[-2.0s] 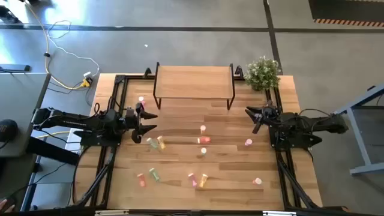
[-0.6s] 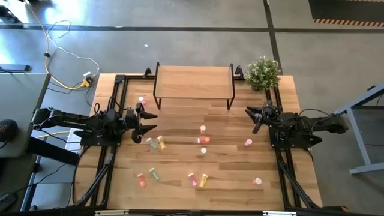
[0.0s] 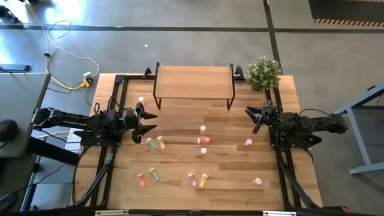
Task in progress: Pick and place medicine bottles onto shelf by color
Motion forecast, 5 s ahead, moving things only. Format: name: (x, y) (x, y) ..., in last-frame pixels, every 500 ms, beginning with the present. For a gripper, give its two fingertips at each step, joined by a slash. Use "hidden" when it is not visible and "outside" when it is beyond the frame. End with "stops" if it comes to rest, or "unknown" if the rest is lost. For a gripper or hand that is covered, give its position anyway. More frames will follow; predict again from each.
robot's left gripper: (158, 117)/(158, 126) (158, 117)/(158, 126) (158, 115)/(158, 121) (157, 112)/(157, 117) (152, 98)/(153, 103) (139, 80)/(145, 87) (136, 80)/(142, 88) (137, 92)/(140, 99) (136, 90)/(139, 95) (138, 91)/(140, 98) (138, 96)/(139, 102)

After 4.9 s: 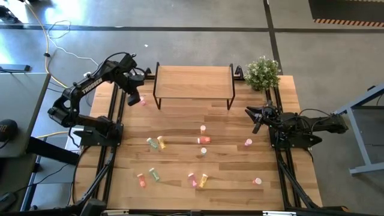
robot's left gripper: (138, 94)/(140, 101) (137, 96)/(139, 103) (139, 96)/(141, 103) (140, 96)/(143, 102) (140, 97)/(143, 103) (141, 98)/(144, 103) (142, 99)/(143, 102) (141, 100)/(143, 103) (140, 96)/(142, 98) (137, 82)/(139, 85) (134, 65)/(138, 68)

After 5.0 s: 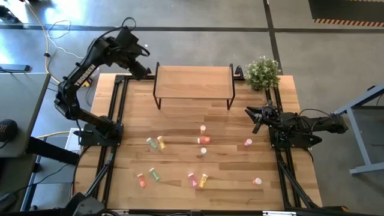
robot's left gripper: (134, 65)/(138, 68) (150, 56)/(153, 60) (163, 62)/(166, 65) (166, 66)/(169, 70) (165, 69)/(168, 73) (165, 69)/(168, 72) (165, 69)/(168, 72) (165, 67)/(170, 72) (168, 61)/(172, 67) (181, 66)/(185, 72) (192, 82)/(195, 89)
robot's right gripper: (245, 109)/(246, 107) (245, 109)/(246, 107) (245, 109)/(246, 107) (245, 109)/(246, 107) (245, 109)/(246, 107) (245, 109)/(246, 107) (245, 109)/(246, 107) (245, 108)/(246, 106) (247, 105)/(248, 103) (254, 99)/(255, 96) (254, 98)/(256, 93)

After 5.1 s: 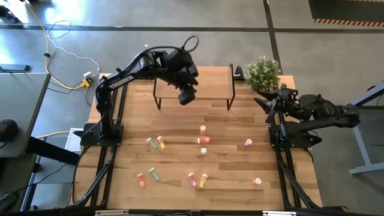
robot's left gripper: (193, 85)/(195, 92) (195, 99)/(197, 107) (190, 109)/(192, 116) (178, 109)/(180, 116) (167, 108)/(169, 115) (164, 104)/(165, 111) stops
robot's right gripper: (253, 98)/(256, 93) (253, 96)/(256, 90) (250, 97)/(253, 91) (239, 107)/(242, 101) (223, 114)/(225, 109) (212, 115)/(214, 109) (205, 124)/(206, 118) (203, 131)/(204, 124) (203, 129)/(205, 121) (201, 132)/(203, 124) (201, 132)/(202, 125)

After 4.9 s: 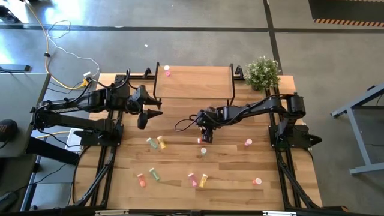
orange bottle with white cap: (203, 130) (203, 129) (201, 126) (202, 111) (217, 82) (225, 66) (224, 70) stops
robot's right gripper: (201, 132)/(202, 125) (201, 131)/(202, 127) (199, 129)/(200, 125) (200, 111)/(201, 107) (217, 76)/(219, 72) (227, 66)/(229, 63) (222, 73)/(224, 70) (220, 74)/(222, 71) (220, 75)/(222, 71) (220, 77)/(223, 71) (219, 73)/(223, 66)

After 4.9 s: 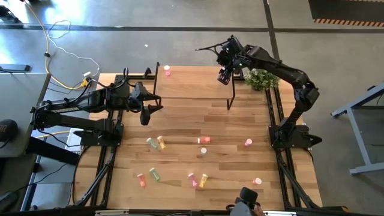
robot's left gripper: (161, 98)/(163, 106) (161, 100)/(163, 108) (155, 110)/(158, 115) (152, 124)/(155, 129) (148, 138)/(153, 141) (150, 160)/(157, 161) (150, 162)/(158, 162) (151, 148)/(159, 147) (149, 142)/(157, 141) (146, 148)/(155, 146) (149, 146)/(158, 144)
robot's right gripper: (219, 74)/(223, 67) (221, 69)/(225, 63) (219, 78)/(224, 72) (214, 89)/(219, 83) (216, 94)/(220, 88) (219, 95)/(223, 89) (218, 95)/(222, 88) (217, 94)/(221, 88) stops

